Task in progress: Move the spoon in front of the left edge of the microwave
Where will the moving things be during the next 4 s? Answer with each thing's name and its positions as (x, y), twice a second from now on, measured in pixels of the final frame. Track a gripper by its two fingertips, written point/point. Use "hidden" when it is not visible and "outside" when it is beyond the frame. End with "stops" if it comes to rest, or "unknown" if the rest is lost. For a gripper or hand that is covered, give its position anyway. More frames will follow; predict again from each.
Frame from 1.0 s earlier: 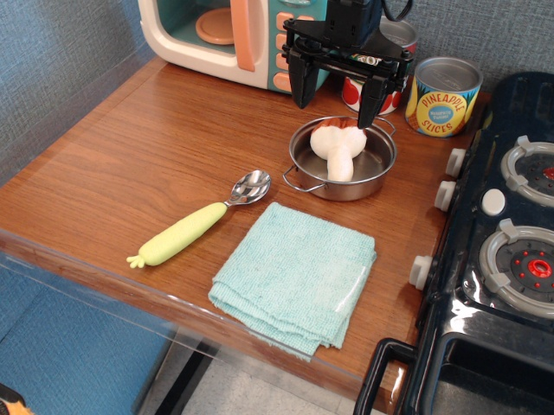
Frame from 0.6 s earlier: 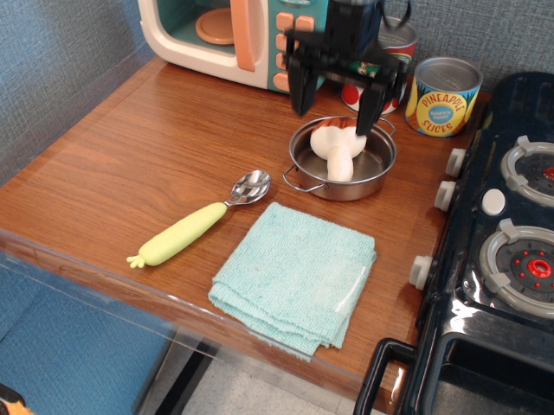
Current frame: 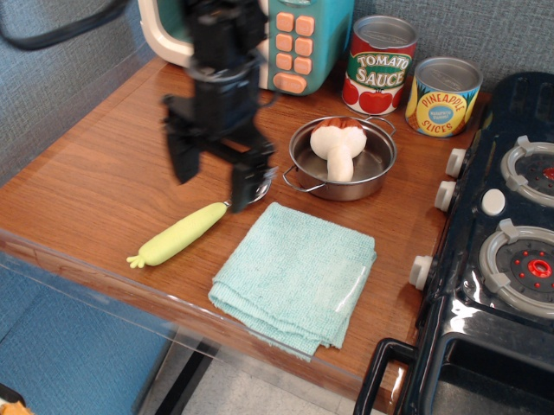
spoon with yellow-green handle: (200, 220) (200, 220) (200, 220) (192, 210) (160, 159) (117, 132) (115, 123) (118, 122) (119, 121)
black robot gripper: (183, 182)/(239, 212) (152, 209)/(201, 241) (156, 229)/(200, 259) (166, 223)/(191, 238) (138, 174)/(163, 185) (95, 146)/(119, 154) (95, 135)/(117, 144) (94, 128)/(125, 140) (82, 96)/(126, 113)

